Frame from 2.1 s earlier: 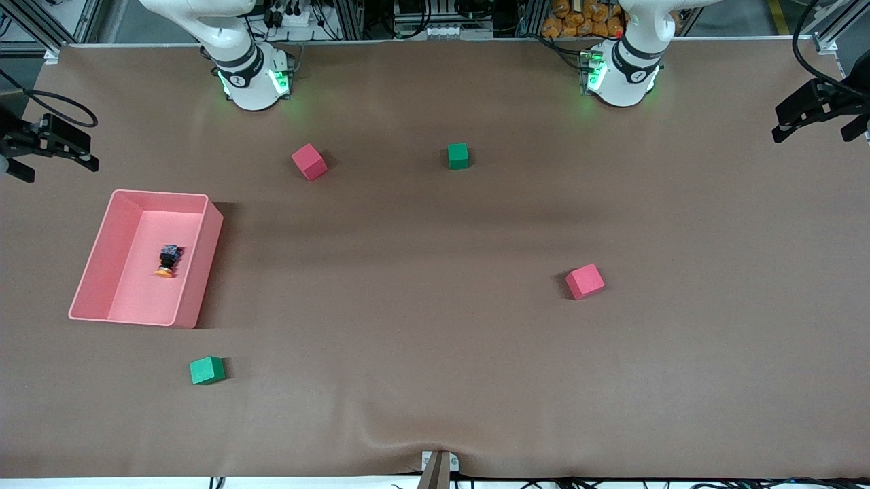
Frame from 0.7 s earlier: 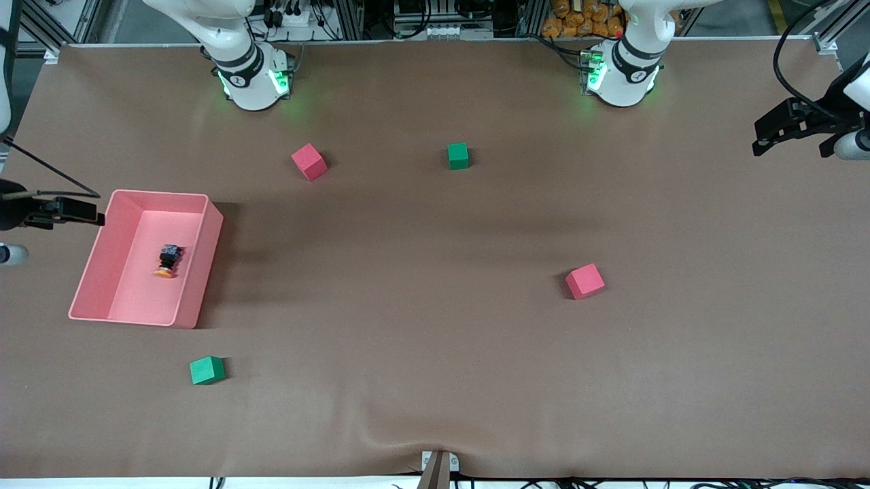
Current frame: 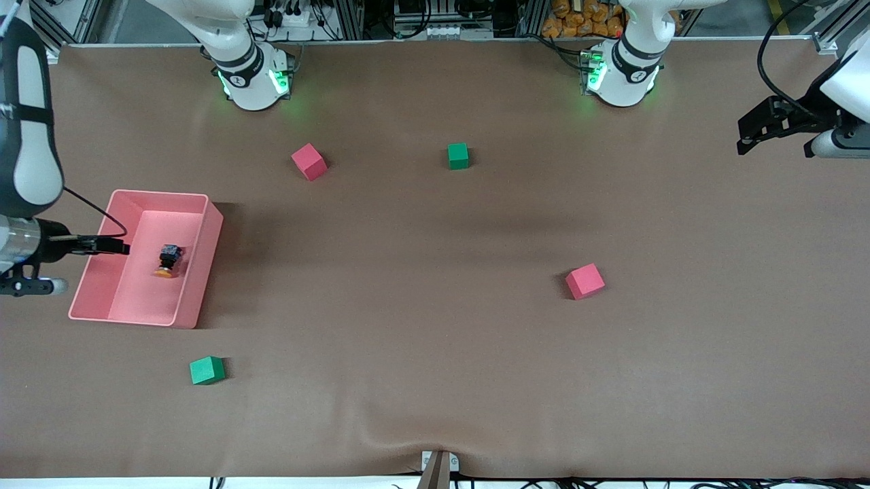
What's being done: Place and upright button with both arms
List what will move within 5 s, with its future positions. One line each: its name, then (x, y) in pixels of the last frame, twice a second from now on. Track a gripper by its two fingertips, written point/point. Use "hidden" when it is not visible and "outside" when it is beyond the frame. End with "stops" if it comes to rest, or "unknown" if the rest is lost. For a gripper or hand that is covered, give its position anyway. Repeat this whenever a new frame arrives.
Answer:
black push button with orange cap: (169, 259) (169, 259) (169, 259) (169, 259) (168, 259) (165, 260) (147, 262) (186, 270) (213, 273) (325, 277) (432, 273)
robot's left gripper: (742, 151)/(804, 152) (742, 151)/(804, 152) (743, 149)/(806, 150) (750, 146)/(812, 146) (757, 141)/(820, 140) (757, 135)/(820, 135) (768, 132)/(831, 131) (776, 127)/(839, 124) (777, 122)/(840, 119) stops
robot's right gripper: (86, 249)/(126, 249) (105, 259)/(141, 259) (132, 261)/(163, 263) (143, 261)/(173, 262) (155, 262)/(177, 263) (160, 262)/(172, 263) (147, 265)/(160, 266) (182, 276)/(200, 275) (205, 275)/(222, 276) (316, 281)/(332, 283) (431, 273)/(446, 274)

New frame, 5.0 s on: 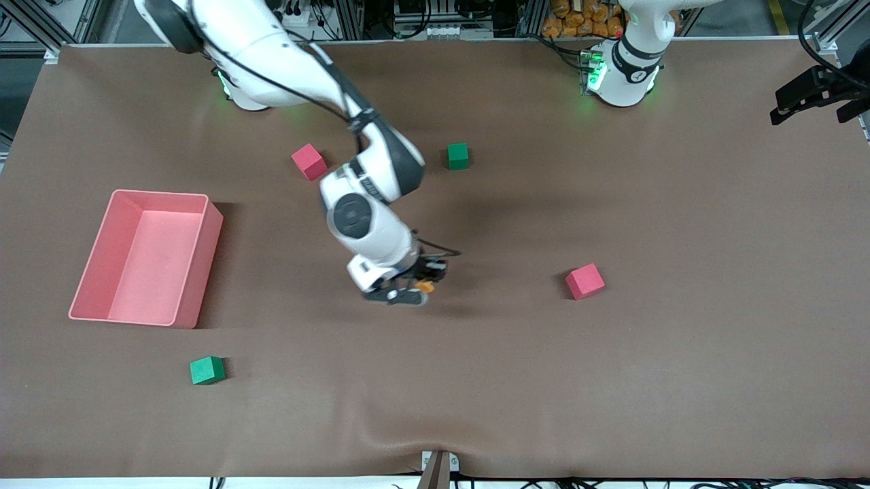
black push button with orange cap: (428, 274) (465, 255) (469, 253) (469, 253) (469, 253) (469, 253) (469, 253) hidden hidden hidden hidden
robot's left gripper: (775, 120)/(837, 117) (770, 120)/(831, 118) (767, 119)/(827, 117) (732, 121)/(790, 124) (635, 146)/(686, 155) (523, 178)/(566, 187) (475, 213)/(512, 223) (458, 227)/(493, 237) (455, 242)/(489, 250) stops
robot's right gripper: (424, 276)/(439, 277) (456, 258)/(470, 258) (454, 257)/(481, 257) (411, 297)/(450, 297) (290, 307)/(332, 316) (172, 274)/(220, 286) (69, 221)/(121, 232) (47, 171)/(99, 180) (79, 160)/(130, 170) (55, 162)/(111, 167) (46, 165)/(106, 163)

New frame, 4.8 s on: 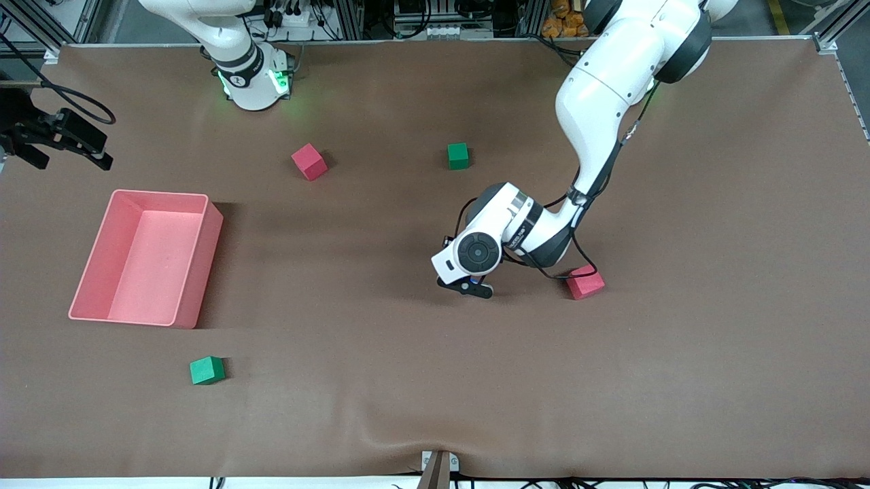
black push button with orange cap: hidden hidden hidden hidden (419, 264) (410, 261) (405, 262) (402, 264) stops
robot's left gripper: (458, 245)/(485, 252) (461, 245)/(481, 250) (462, 245)/(477, 249) (440, 245)/(456, 246) (408, 258)/(424, 255) (399, 257)/(414, 253) (393, 265)/(409, 263) (389, 269)/(404, 268) (392, 270)/(408, 270) (382, 263)/(415, 262) (368, 229)/(402, 222)

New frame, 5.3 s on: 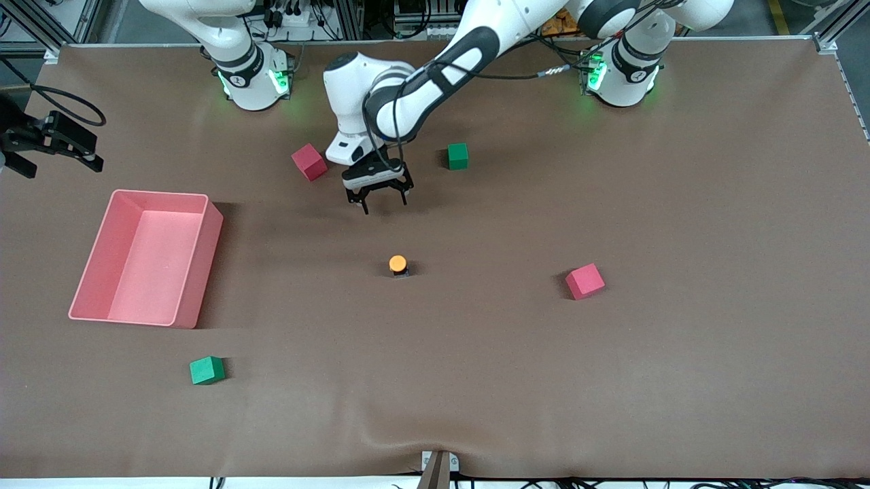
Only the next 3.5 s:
robot's left gripper: (367, 212)/(403, 202) (403, 207)/(444, 191) (471, 205)/(517, 183) (589, 206)/(646, 188) (685, 207)/(748, 204) (725, 175)/(786, 171) (747, 153)/(807, 146) (748, 142)/(808, 135)

